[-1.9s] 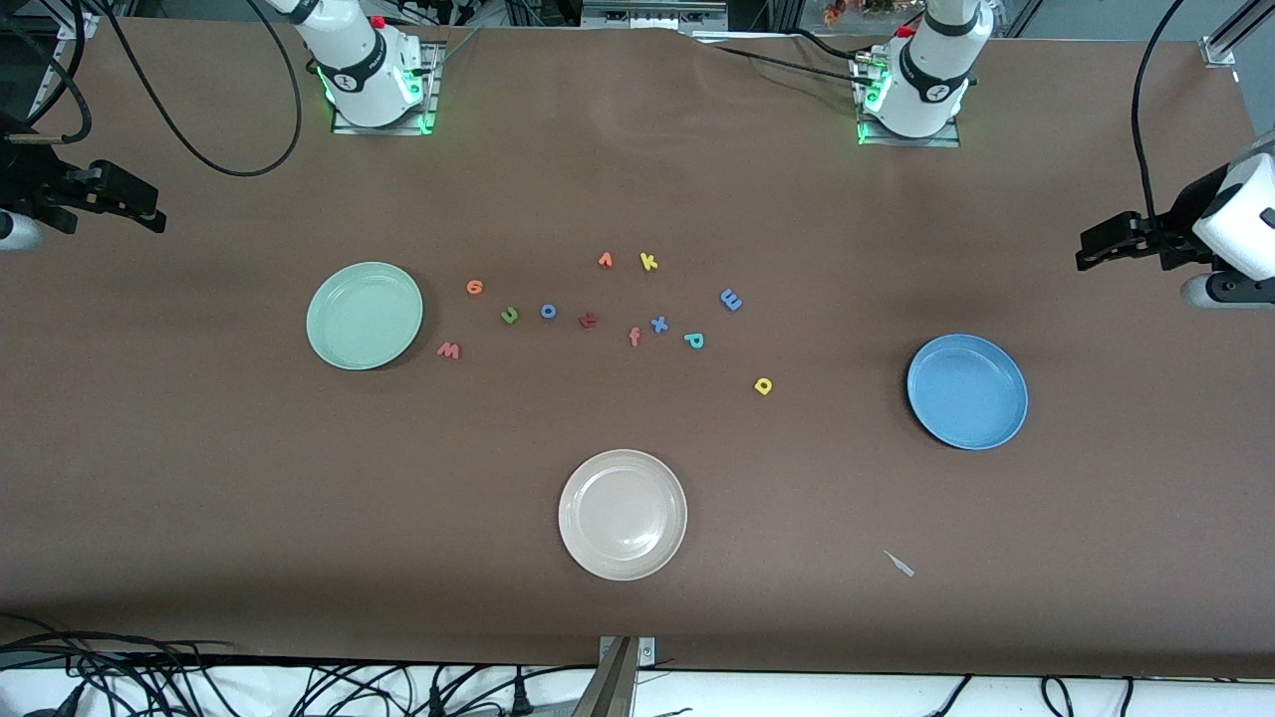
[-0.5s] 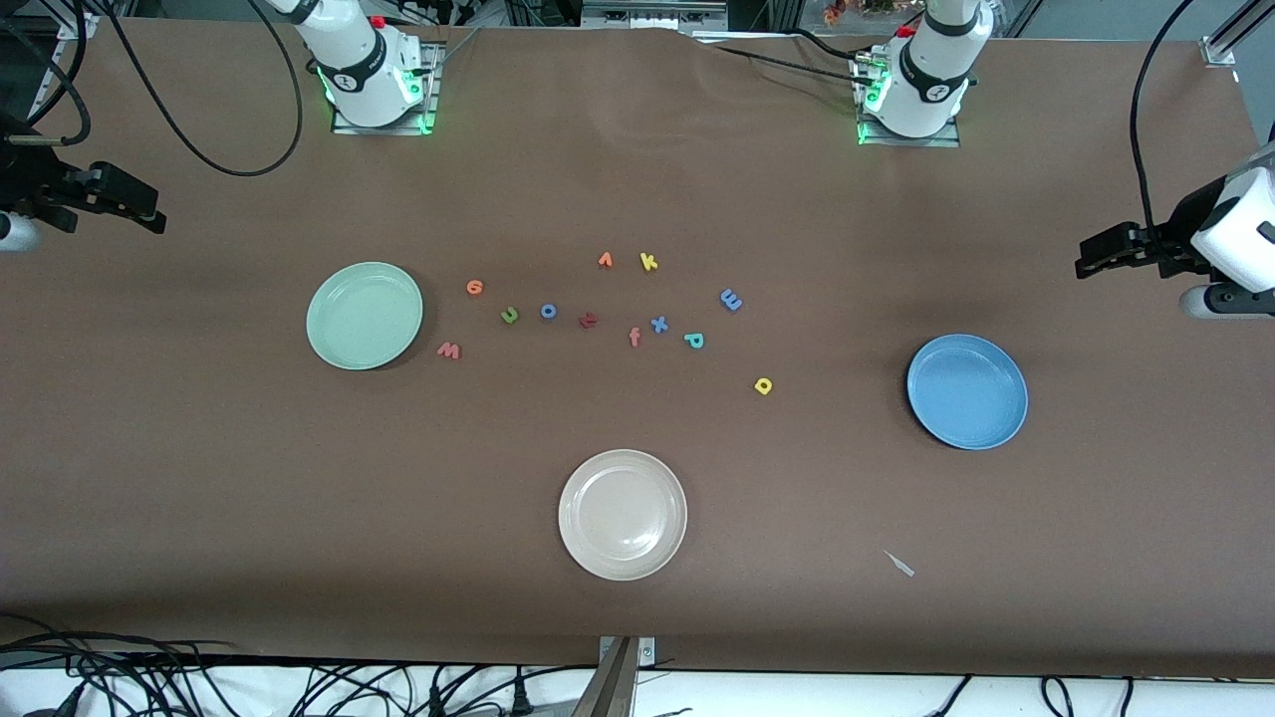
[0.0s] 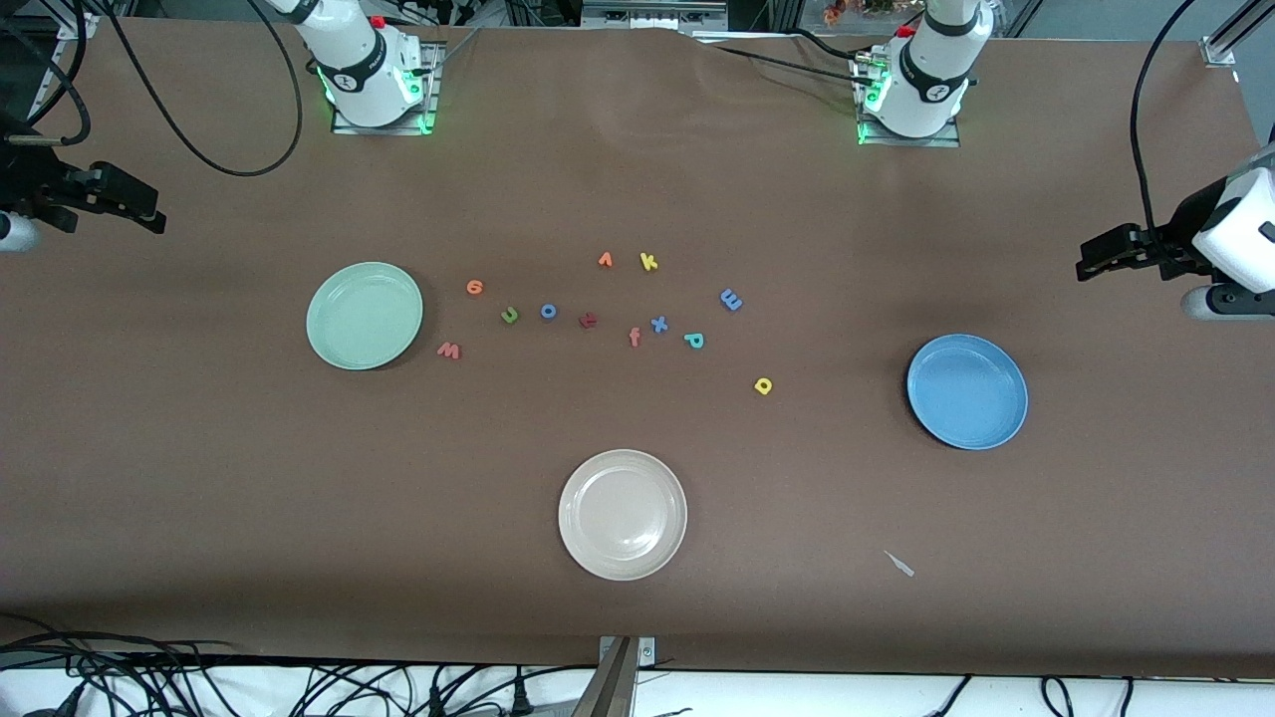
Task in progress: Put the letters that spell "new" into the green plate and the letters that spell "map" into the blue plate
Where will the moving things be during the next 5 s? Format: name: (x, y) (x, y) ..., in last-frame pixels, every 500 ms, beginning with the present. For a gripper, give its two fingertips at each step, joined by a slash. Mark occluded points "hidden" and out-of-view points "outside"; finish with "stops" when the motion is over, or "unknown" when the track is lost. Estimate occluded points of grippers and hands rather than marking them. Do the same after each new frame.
robot's right gripper: (77, 224)/(158, 225) (77, 224)/(158, 225) (77, 224)/(158, 225) (77, 224)/(158, 225) (77, 224)/(158, 225) (77, 224)/(158, 225) (77, 224)/(158, 225) (77, 224)/(158, 225) (77, 224)/(158, 225) (77, 224)/(158, 225) (117, 229)/(198, 225)

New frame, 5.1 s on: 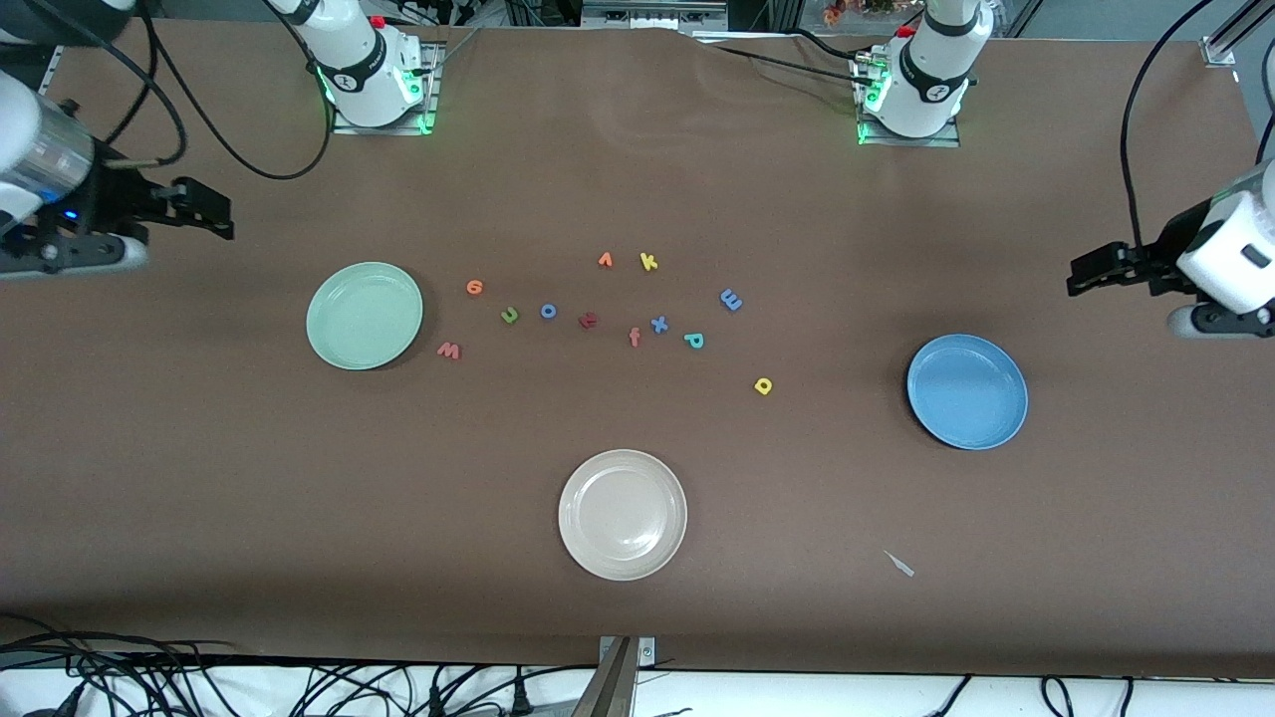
red letter w: (448, 351) (448, 351) (448, 351) (448, 351) (448, 351) hidden hidden hidden hidden hidden (385, 317)
robot's left gripper: (1073, 287)/(1148, 287) (966, 310)/(1036, 301) (820, 314)/(880, 293) (742, 311)/(788, 285) (710, 310)/(750, 283) (708, 311)/(745, 285) (713, 309)/(740, 290) (718, 307)/(730, 300) (753, 316)/(765, 310) (848, 346)/(864, 344) (954, 368)/(970, 371)
robot's right gripper: (149, 238)/(227, 231) (276, 279)/(344, 260) (348, 333)/(400, 299) (392, 373)/(426, 331) (413, 383)/(434, 337) (431, 377)/(450, 332) (439, 368)/(448, 345) (436, 363)/(441, 350) (364, 334)/(374, 322) (374, 321)/(384, 310) (370, 312)/(399, 294)

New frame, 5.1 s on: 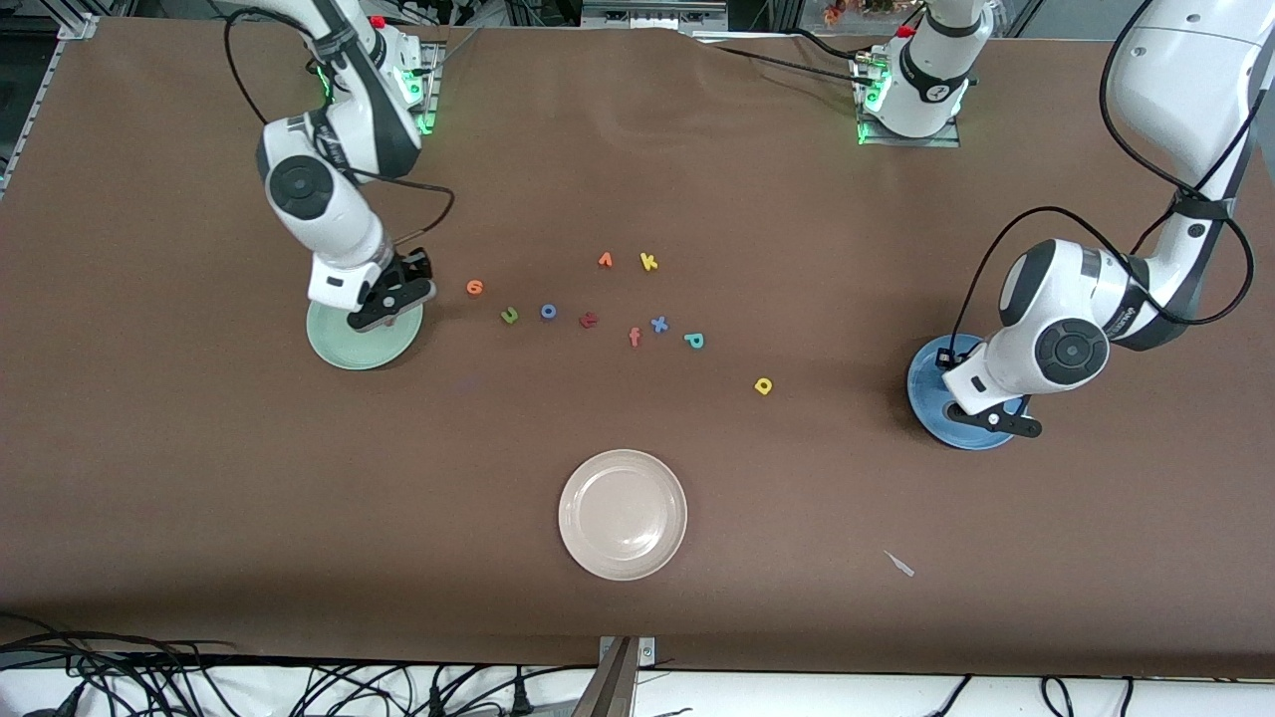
green letter n: (510, 315) (510, 315) hidden hidden hidden hidden hidden hidden hidden (349, 297) (349, 297)
robot's left gripper: (953, 368)/(977, 372) (890, 372)/(943, 376) (802, 380)/(854, 369) (745, 394)/(790, 369) (740, 403)/(780, 375) (746, 394)/(774, 374) (750, 391)/(768, 378) (754, 388)/(766, 379) (797, 385)/(811, 378) (885, 378)/(902, 376) (959, 377)/(979, 382)
robot's right gripper: (387, 306)/(420, 290) (469, 302)/(502, 291) (489, 318)/(517, 301) (495, 322)/(518, 307) (503, 322)/(514, 315) (443, 322)/(456, 315) (346, 309)/(359, 303) (329, 298)/(354, 288) (353, 286)/(406, 275) (428, 269)/(478, 282) (454, 276)/(495, 293)

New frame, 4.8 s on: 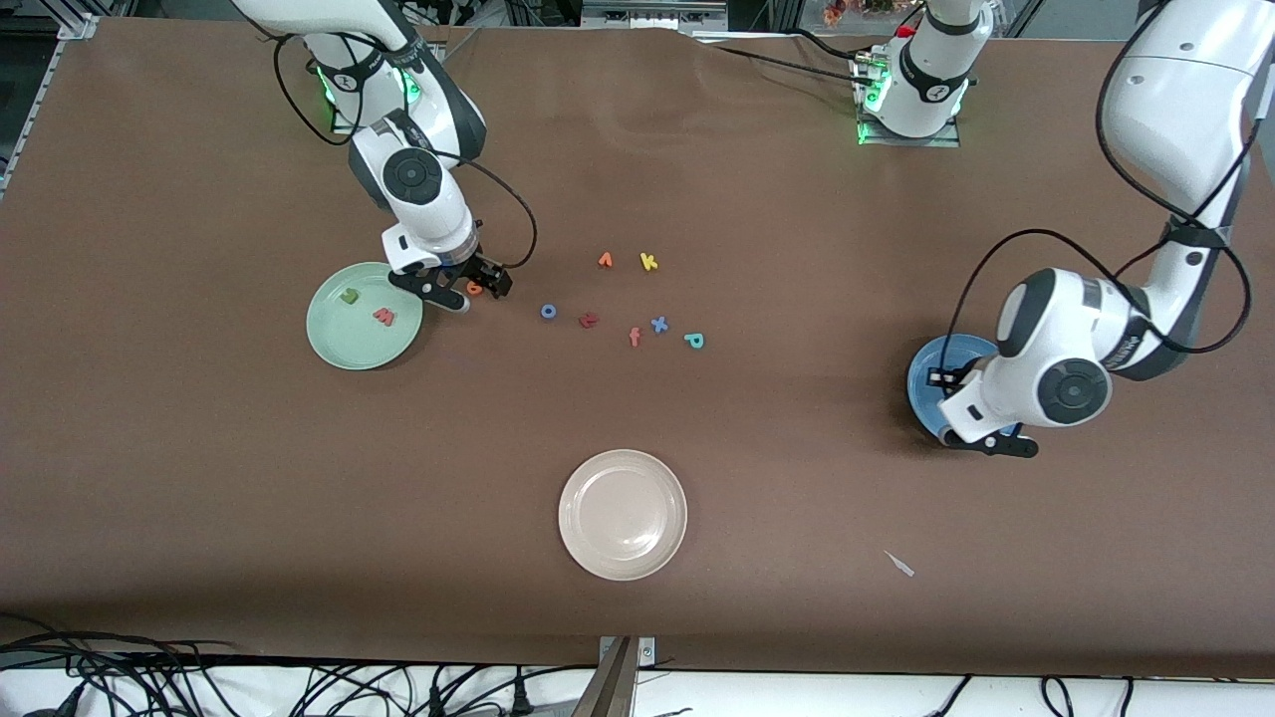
orange letter e: (474, 287) (474, 287) (474, 287) (474, 287) (463, 290) (400, 305) (363, 323) (351, 334) stops
robot's left gripper: (943, 379)/(960, 381) (935, 370)/(976, 380) (846, 365)/(899, 364) (755, 347)/(805, 334) (705, 336)/(754, 320) (683, 337)/(730, 321) (681, 335)/(724, 321) (679, 340)/(718, 327) (679, 345)/(706, 335) (683, 344)/(700, 337) (703, 352)/(720, 345)
robot's right gripper: (451, 276)/(495, 293) (458, 278)/(492, 292) (462, 279)/(495, 293) (472, 284)/(487, 291) (467, 287)/(481, 292) (395, 301)/(410, 303) (347, 320)/(362, 320) (319, 330)/(353, 328) (293, 306)/(352, 306) (207, 250)/(282, 251) (154, 251)/(226, 257)

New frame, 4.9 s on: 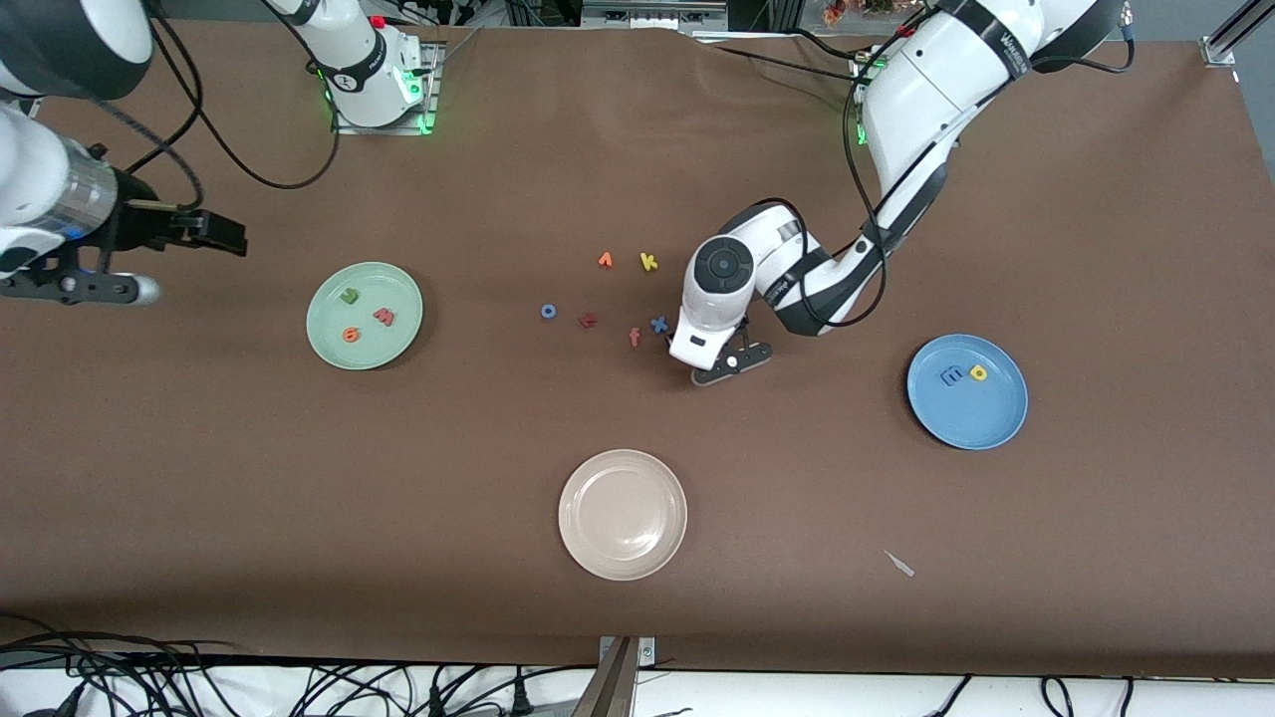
robot's left gripper: (694, 348)/(711, 342) (780, 360)/(799, 356) (888, 370)/(909, 371) (952, 372)/(982, 379) (989, 373)/(1049, 382) (1018, 368)/(1082, 372) (1080, 327)/(1158, 322) (1080, 269)/(1163, 267) (1084, 252)/(1166, 254) (1083, 251)/(1164, 253) (1073, 252)/(1154, 256)
robot's right gripper: (164, 244)/(238, 249) (85, 239)/(159, 250) (82, 217)/(158, 226) (79, 225)/(155, 234) stops

